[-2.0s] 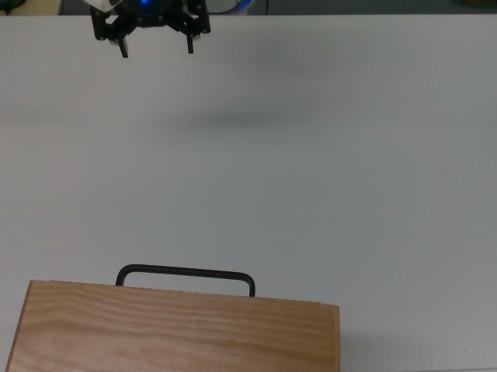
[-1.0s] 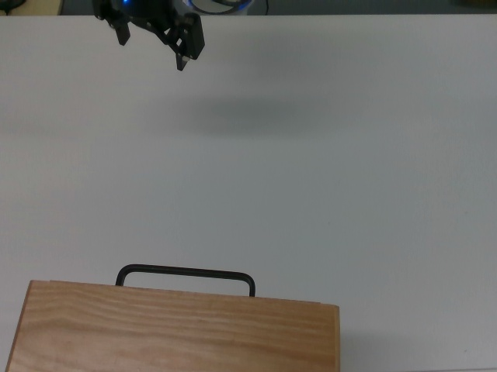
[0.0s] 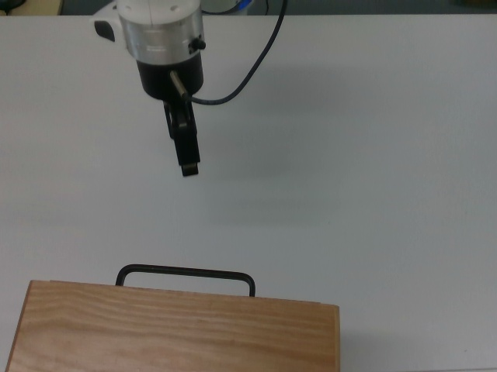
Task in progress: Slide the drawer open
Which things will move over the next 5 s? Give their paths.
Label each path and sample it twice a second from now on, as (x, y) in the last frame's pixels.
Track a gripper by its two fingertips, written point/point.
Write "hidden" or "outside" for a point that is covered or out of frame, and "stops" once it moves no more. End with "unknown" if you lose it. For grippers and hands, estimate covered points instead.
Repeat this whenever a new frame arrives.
wooden drawer with black handle: (180, 370) (180, 370) (180, 370) (180, 370) (180, 370) (181, 368) (182, 360) (186, 337) (189, 308) (193, 286) (197, 261)
gripper: (181, 126)/(191, 167) (188, 184)/(181, 218) (181, 232)/(167, 255) (187, 253)/(178, 268) (191, 271)/(186, 281) (189, 276)/(187, 280) (190, 269)/(188, 273) (193, 247)/(191, 250) (197, 217)/(195, 220) (201, 194)/(200, 198) (204, 172)/(203, 176)

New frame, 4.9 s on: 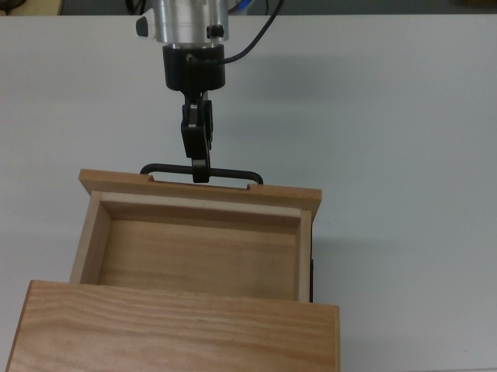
wooden drawer with black handle: (196, 269) (201, 230) (205, 212) (207, 203) stops
gripper: (203, 178)/(202, 182) (208, 153)/(207, 158) (207, 122)/(206, 127) (205, 104)/(204, 110) (204, 74)/(203, 80) (203, 54)/(203, 60) (200, 39)/(210, 66) (185, 19)/(225, 49) (176, 24)/(230, 36) (164, 27)/(221, 34) (160, 26)/(218, 32)

